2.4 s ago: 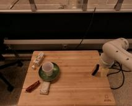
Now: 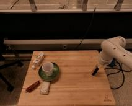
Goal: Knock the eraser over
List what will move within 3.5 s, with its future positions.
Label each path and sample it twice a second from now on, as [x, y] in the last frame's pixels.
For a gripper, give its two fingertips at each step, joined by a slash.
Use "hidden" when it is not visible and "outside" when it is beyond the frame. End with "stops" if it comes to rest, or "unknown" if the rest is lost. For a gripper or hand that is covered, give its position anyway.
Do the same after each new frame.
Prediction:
black eraser: [95, 70] [95, 70] [95, 70] [95, 70] [95, 70] [95, 70] [94, 69] [93, 69]
robot's right gripper: [99, 68]/[98, 65] [98, 67]/[97, 65] [99, 67]/[98, 65] [100, 68]/[99, 66] [103, 68]/[102, 65] [103, 69]/[102, 67] [99, 70]/[99, 67] [94, 69]/[93, 67]

